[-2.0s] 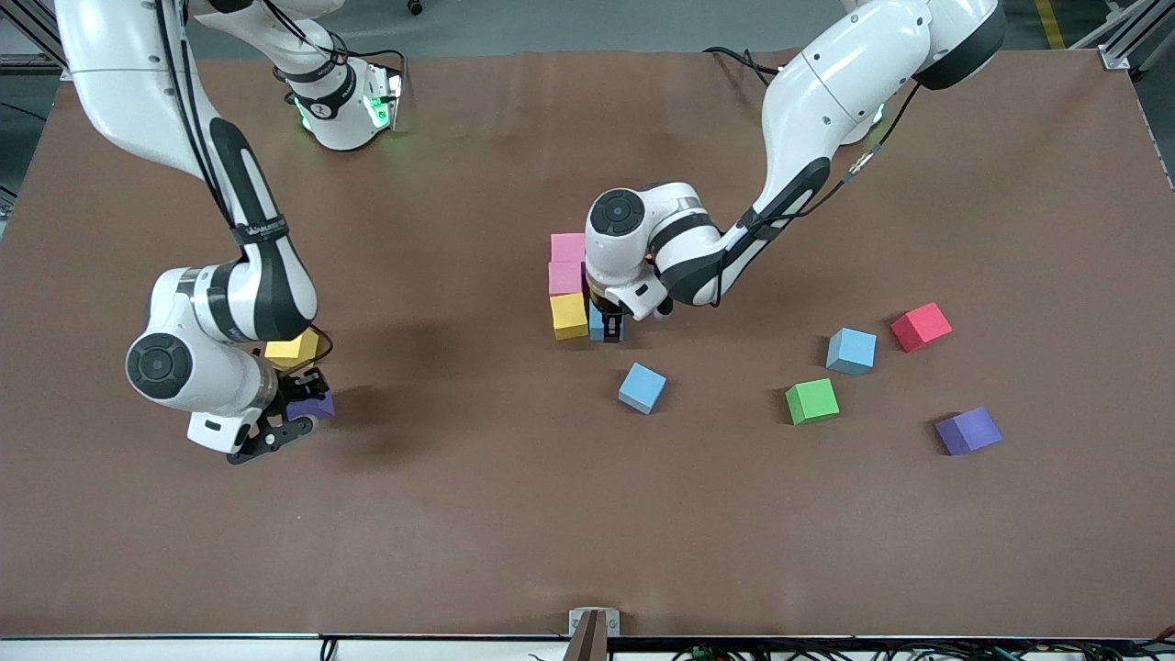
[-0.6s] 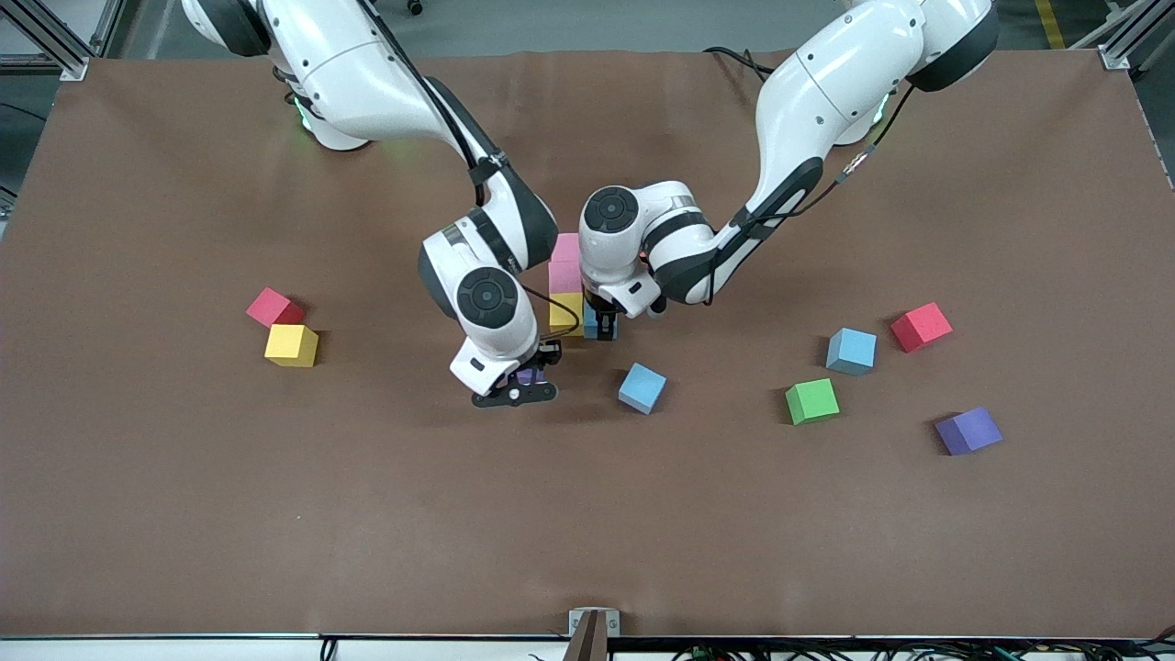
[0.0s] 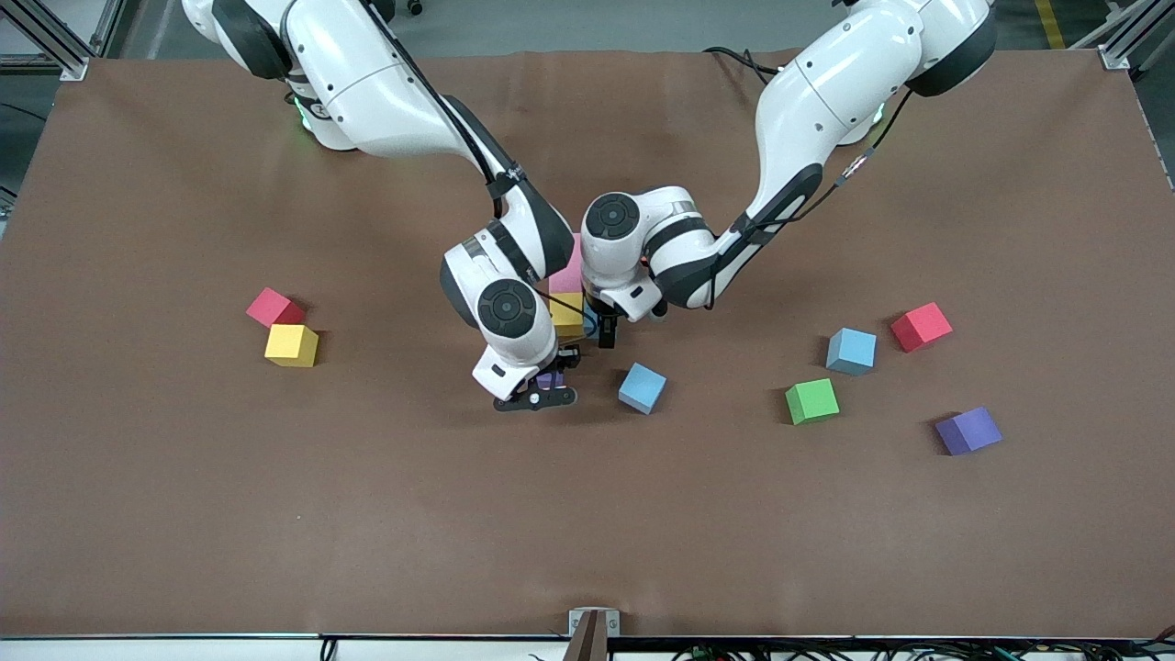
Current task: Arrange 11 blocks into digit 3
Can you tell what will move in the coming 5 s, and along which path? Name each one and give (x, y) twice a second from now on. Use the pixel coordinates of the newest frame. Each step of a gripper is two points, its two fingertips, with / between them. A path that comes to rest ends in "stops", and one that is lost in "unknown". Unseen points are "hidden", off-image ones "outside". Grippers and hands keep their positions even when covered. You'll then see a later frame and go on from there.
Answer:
purple block: (547, 375) (553, 371) (561, 364) (568, 357) (569, 353) stops
robot's left gripper: (605, 341)/(605, 301) (610, 346)/(610, 303) (627, 347)/(625, 302) (648, 371)/(650, 322) (650, 383)/(659, 334) (648, 388)/(662, 340) (653, 393)/(679, 349) (656, 405)/(684, 363) (653, 407)/(683, 367) (643, 404)/(668, 363) (641, 405)/(664, 363)
robot's right gripper: (528, 372)/(558, 368) (535, 369)/(565, 365) (542, 364)/(571, 360) (553, 356)/(581, 350) (551, 353)/(579, 347) (550, 351)/(579, 344) (544, 352)/(588, 342) (495, 352)/(550, 344) (363, 360)/(419, 346) (258, 359)/(314, 349) (254, 356)/(304, 353)

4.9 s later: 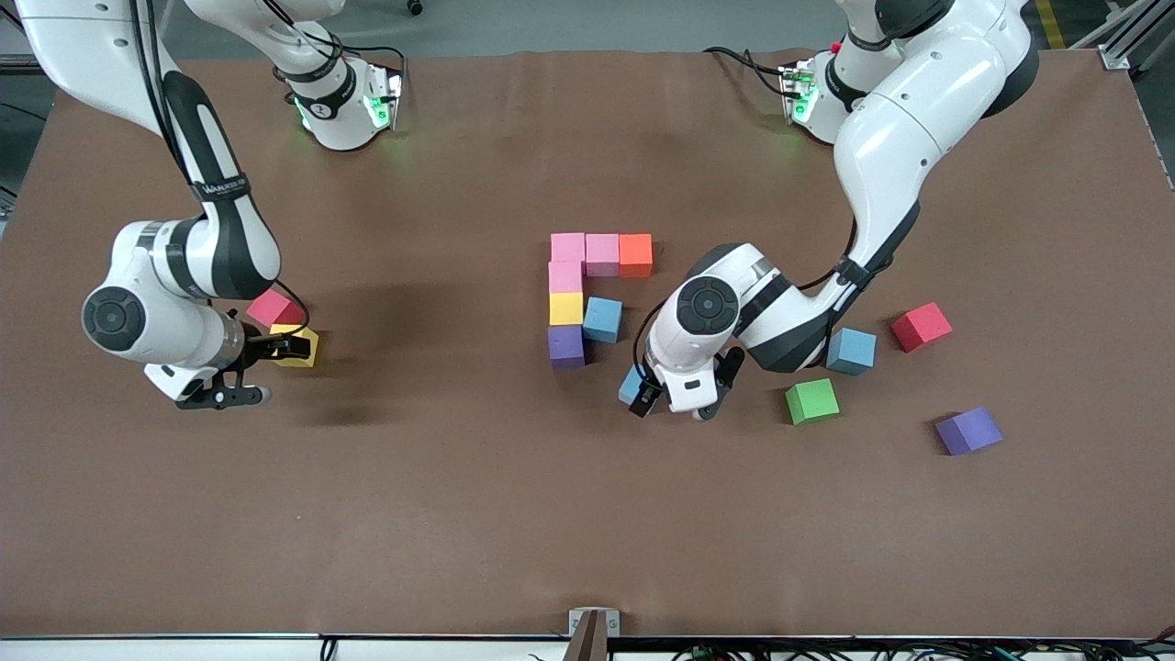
yellow block: (290, 345) (290, 345) (290, 345) (315, 352) (354, 363) (394, 374) (489, 387) (551, 388) (570, 382) stops
light blue block: (641, 387) (641, 387) (641, 387) (641, 388) (642, 389) (643, 389) (655, 354) (656, 331) (647, 324) stops
robot's left gripper: (640, 404)/(664, 362) (641, 407)/(664, 365) (641, 408)/(663, 366) (639, 407)/(662, 366) (639, 409)/(658, 375) (648, 409)/(654, 381) (665, 371)/(664, 344) (664, 342)/(662, 316) (657, 337)/(655, 312) stops
robot's right gripper: (252, 358)/(302, 353) (252, 353)/(300, 351) (261, 347)/(307, 345) (276, 348)/(304, 346) (291, 363)/(320, 359) (373, 374)/(404, 371) (473, 384)/(503, 382) (537, 392)/(565, 390) (558, 383)/(586, 381) stops

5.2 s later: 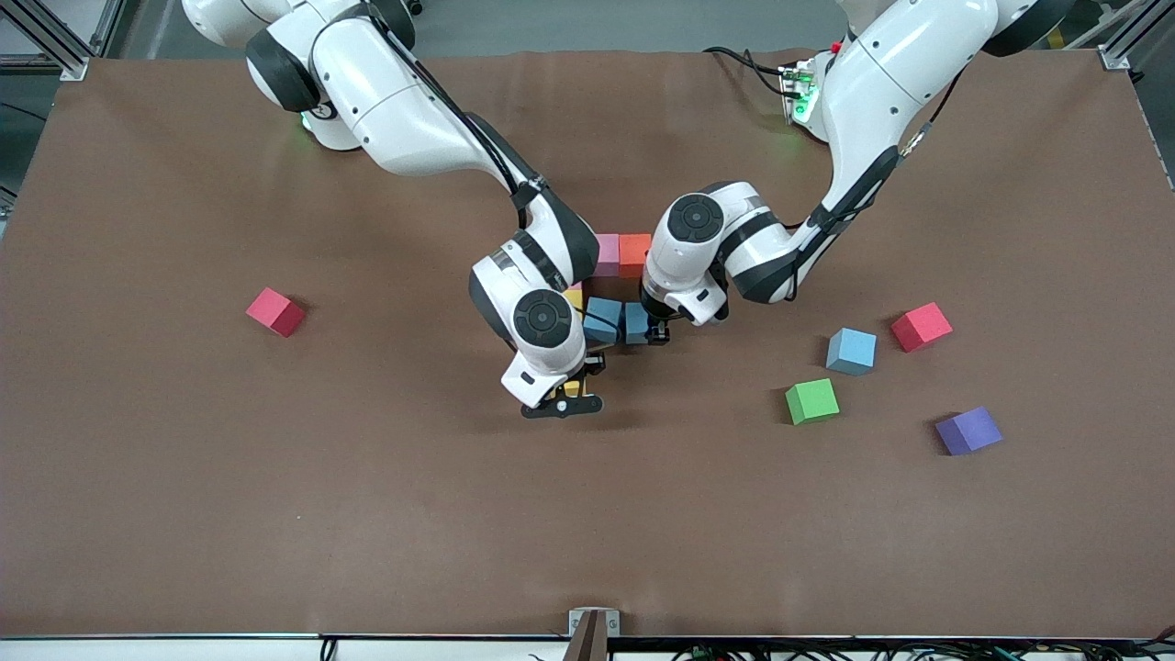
robot's left gripper: (650, 337)/(649, 312) (647, 335)/(646, 310) (643, 333)/(643, 308) (641, 331)/(641, 306) (642, 337)/(642, 302) (650, 346)/(650, 302) (677, 346)/(680, 300) (736, 389)/(755, 342) (792, 418)/(834, 389) (802, 413)/(853, 403) (799, 413)/(848, 403)
robot's right gripper: (553, 377)/(580, 374) (553, 376)/(580, 373) (552, 377)/(579, 374) (531, 388)/(582, 383) (426, 391)/(485, 386) (309, 378)/(366, 368) (256, 360)/(306, 342) (246, 356)/(290, 330) (233, 355)/(278, 330) (208, 324)/(258, 314) (177, 289)/(231, 286)

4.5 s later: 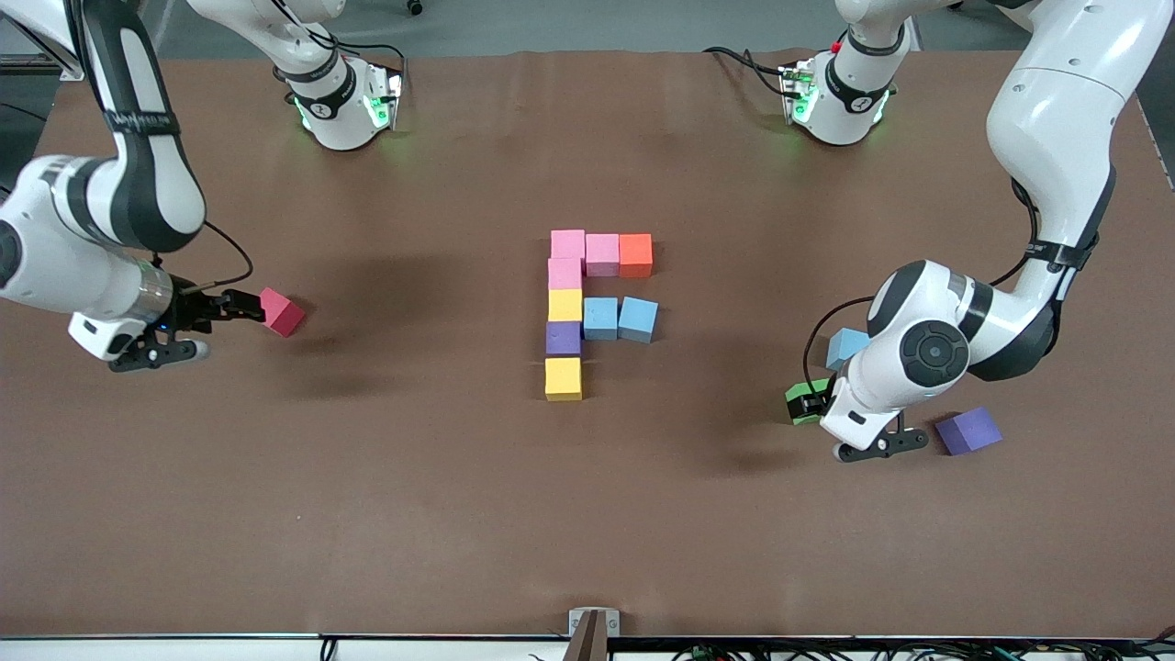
green block: (811, 400) (809, 401) (807, 402) (780, 399) (708, 390) (646, 377) (629, 386) (617, 391) (608, 390) (600, 384) (600, 383)
robot's left gripper: (802, 413)/(852, 403) (799, 412)/(848, 403) (796, 417)/(842, 407) (786, 418)/(814, 407) (704, 409)/(724, 389) (653, 395)/(661, 367) (642, 402)/(639, 373) (622, 405)/(620, 377) (618, 405)/(616, 377) stops
robot's right gripper: (210, 326)/(260, 316) (178, 291)/(232, 288) (120, 248)/(183, 250) (57, 232)/(129, 235) (32, 228)/(107, 232) (20, 226)/(97, 230) (30, 239)/(106, 242) stops

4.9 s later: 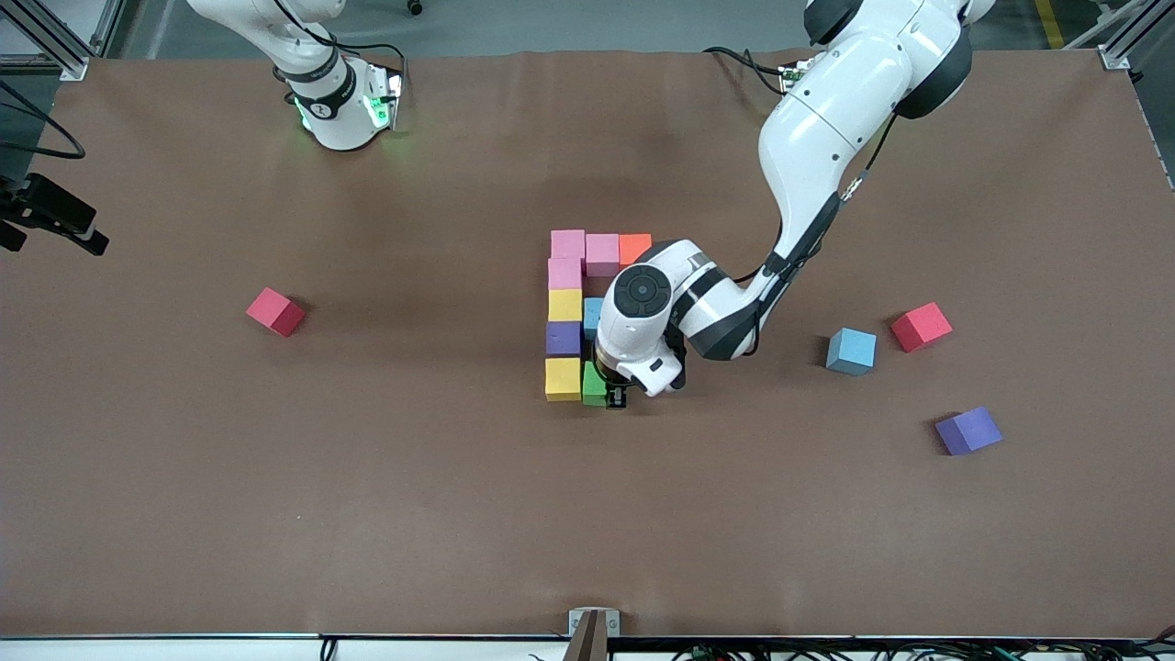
robot's left gripper: (610, 400)/(610, 372) (608, 398)/(608, 371) (607, 397)/(606, 370) (607, 407)/(607, 361) (603, 403)/(603, 354) (691, 398)/(706, 348) (786, 375)/(824, 342) (838, 360)/(889, 353) (835, 355)/(887, 359) (837, 353)/(887, 358) (832, 356)/(872, 360)

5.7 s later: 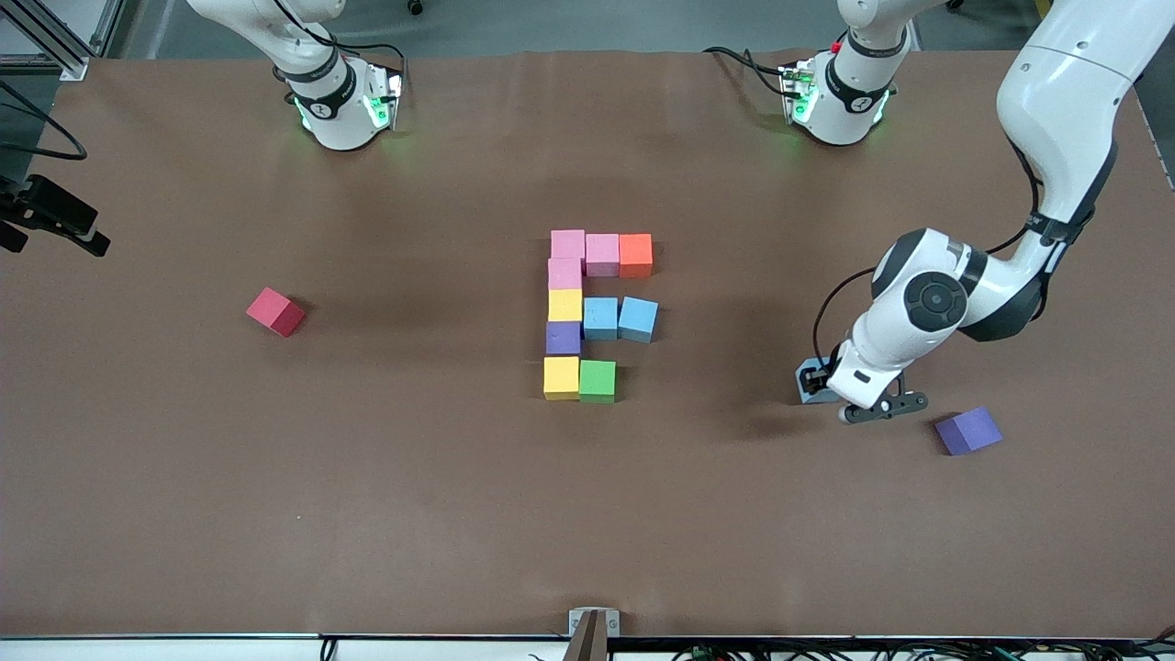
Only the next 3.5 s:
light blue block: (819, 380) (772, 404) (721, 415) (682, 405) (661, 399) (647, 396) (637, 388) (633, 384)
robot's left gripper: (812, 391)/(839, 385) (766, 425)/(786, 406) (729, 433)/(736, 406) (689, 417)/(691, 388) (671, 414)/(668, 386) (656, 412)/(652, 384) (644, 403)/(640, 375) (641, 400)/(638, 373)

